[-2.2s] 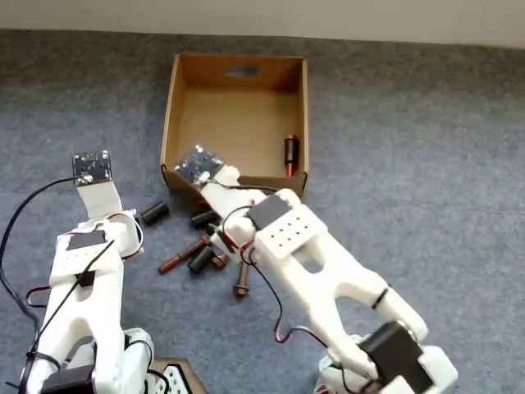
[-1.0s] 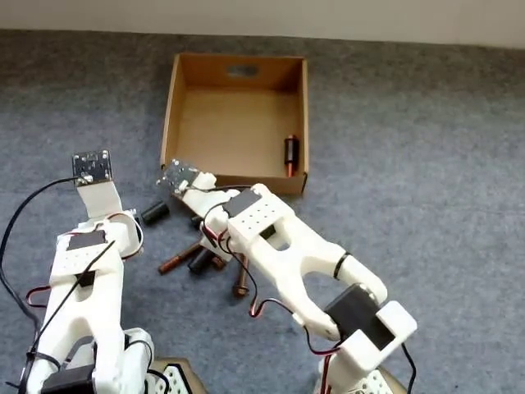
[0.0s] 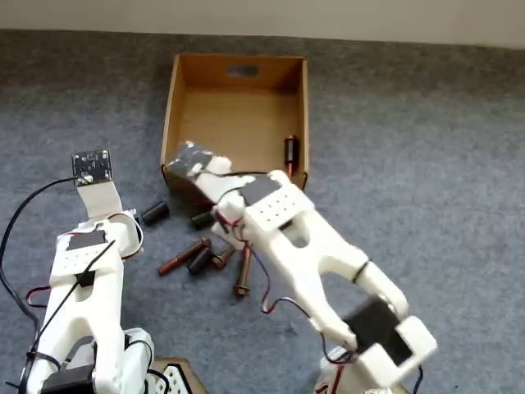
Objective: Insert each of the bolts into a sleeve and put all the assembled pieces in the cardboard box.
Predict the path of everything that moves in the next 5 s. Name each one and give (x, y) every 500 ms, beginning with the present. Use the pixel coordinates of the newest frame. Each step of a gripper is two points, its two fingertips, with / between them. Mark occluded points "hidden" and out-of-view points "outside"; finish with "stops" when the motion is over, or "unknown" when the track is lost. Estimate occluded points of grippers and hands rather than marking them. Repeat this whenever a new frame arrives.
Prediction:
copper-colored bolt: (185, 254) (185, 254) (185, 254) (185, 254) (185, 254) (185, 254) (185, 254) (185, 254) (185, 254) (151, 249) (157, 257)
left gripper: (117, 234)/(126, 232) (117, 234)/(126, 232) (117, 234)/(126, 232) (133, 236)/(145, 239) (148, 238)/(165, 246) (162, 240)/(181, 253) (167, 243)/(184, 259) (172, 247)/(184, 260) (177, 251)/(185, 261) (150, 240)/(159, 248) (157, 247)/(167, 255)
right gripper: (230, 225)/(240, 214) (303, 240)/(317, 232) (310, 245)/(324, 239) (314, 246)/(328, 241) (318, 246)/(333, 242) stops

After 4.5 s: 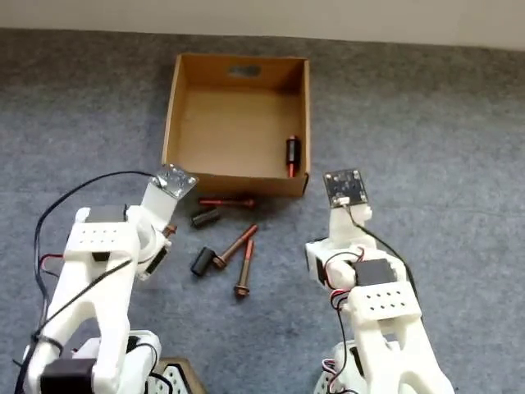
black sleeve: hidden hidden hidden hidden hidden (303, 220) (282, 164) (266, 155) (250, 146) (239, 141) (239, 141)
copper-colored bolt: (151, 249) (157, 257) (164, 266) (171, 274) (159, 258) (153, 198) (153, 144) (172, 134) (191, 125) (202, 117) (200, 106)
left gripper: (150, 240)/(159, 248) (157, 247)/(167, 255) (165, 254)/(174, 263) (172, 261)/(182, 270) (159, 244)/(170, 250) (145, 188)/(160, 189) (139, 129)/(160, 126) (155, 121)/(178, 116) (170, 114)/(195, 107) (177, 106)/(205, 98) (174, 97)/(203, 89)
right gripper: (321, 246)/(336, 244) (321, 246)/(336, 244) (321, 246)/(336, 244) (321, 246)/(336, 244) (321, 246)/(336, 244) (292, 221)/(312, 217) (270, 164)/(292, 158) (253, 155)/(276, 148) (237, 145)/(260, 138) (226, 140)/(249, 132) (226, 140)/(249, 132)

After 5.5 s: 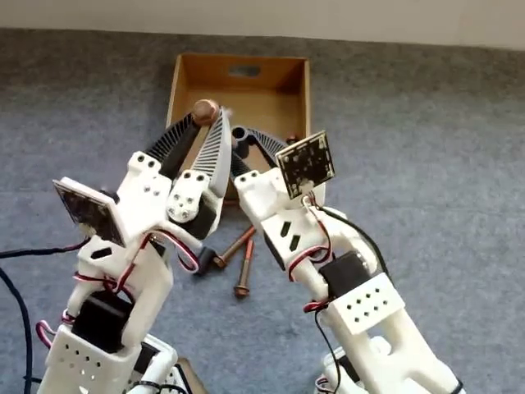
black sleeve: (240, 141) (239, 141) (240, 143) (245, 149) (250, 154) (254, 158) stops
copper-colored bolt: (217, 126) (209, 124) (214, 123) (224, 124) (234, 125) (242, 127) (242, 129) (243, 132) (238, 134) (249, 129) (249, 130)
left gripper: (195, 115)/(222, 108) (188, 112)/(214, 105) (196, 110)/(220, 104) (205, 111)/(230, 106) (215, 113)/(240, 108) (222, 115)/(249, 110) (223, 117)/(249, 112) (224, 119)/(249, 114) (217, 121)/(244, 117) (235, 116)/(260, 116) (235, 118)/(259, 120)
right gripper: (226, 140)/(249, 132) (226, 141)/(249, 132) (227, 142)/(250, 134) (233, 147)/(255, 139) (238, 153)/(260, 144) (242, 157)/(263, 149) stops

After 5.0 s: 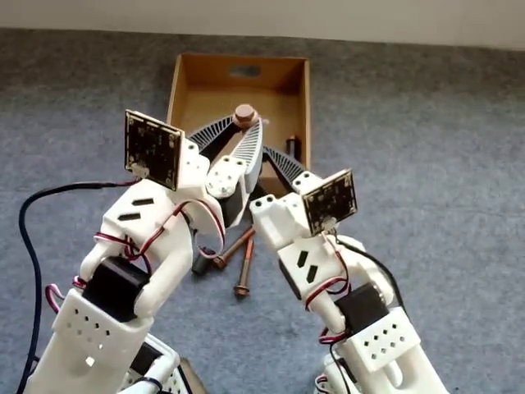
black sleeve: (253, 159) hidden hidden hidden (258, 156) (258, 156) (258, 156) (258, 157) (258, 158) (260, 145) (261, 121)
copper-colored bolt: (249, 130) (252, 134) (254, 136) (256, 139) (258, 141) (258, 142) (258, 143) (258, 148) (258, 154) (259, 144) (262, 124)
left gripper: (235, 118)/(259, 120) (239, 121)/(263, 124) (244, 124)/(268, 129) (245, 127)/(273, 135) (247, 131)/(278, 140) (248, 133)/(280, 143) (241, 131)/(271, 141) (206, 123)/(227, 128) (171, 114)/(183, 116) (150, 141)/(158, 141) (138, 193)/(146, 193)
right gripper: (241, 158)/(263, 149) (242, 158)/(264, 150) (243, 157)/(266, 149) (244, 156)/(267, 147) (244, 155)/(269, 146) (244, 154)/(269, 145) (244, 154)/(269, 145) (244, 155)/(269, 146) (244, 155)/(270, 147) (247, 144)/(271, 137) (252, 125)/(272, 121)

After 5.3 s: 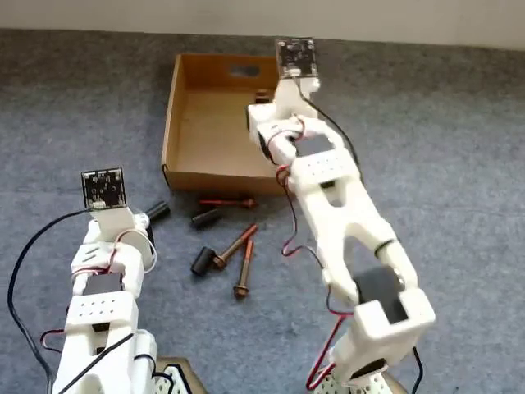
black sleeve: (262, 108) hidden hidden hidden hidden (275, 154) stops
copper-colored bolt: (263, 112) (268, 142) (270, 150) (271, 155) stops
left gripper: (131, 223)/(139, 223) (134, 223)/(142, 223) (134, 223)/(142, 223) (134, 223)/(142, 223) (134, 223)/(142, 223) (134, 223)/(142, 223) (134, 223)/(142, 223) (134, 223)/(142, 223) (126, 224)/(134, 223) (116, 224)/(125, 223) (103, 227)/(111, 224)
right gripper: (254, 114)/(272, 112) (260, 140)/(276, 138) (262, 147)/(278, 146) (264, 152)/(280, 151) (264, 151)/(283, 150) (263, 144)/(285, 142) (266, 129)/(289, 127) (263, 135)/(288, 133) (243, 180)/(265, 173) (218, 233)/(237, 220) (200, 266)/(218, 248)

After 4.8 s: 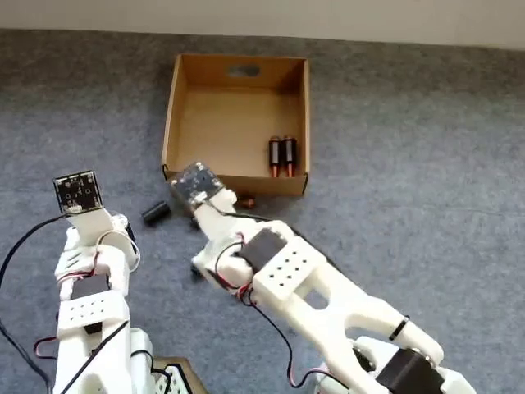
black sleeve: (203, 261) hidden hidden hidden hidden hidden hidden hidden hidden hidden (308, 268)
left gripper: (111, 225)/(119, 222) (92, 229)/(100, 226) (73, 233)/(81, 229) (66, 235)/(73, 230) stops
right gripper: (203, 265)/(221, 248) (196, 266)/(215, 248) (189, 267)/(209, 248) (188, 269)/(207, 249) (191, 271)/(209, 251) (196, 267)/(210, 255) (208, 263)/(221, 252) (275, 262)/(291, 256) (307, 264)/(321, 258) (307, 268)/(317, 258) (307, 273)/(313, 258)

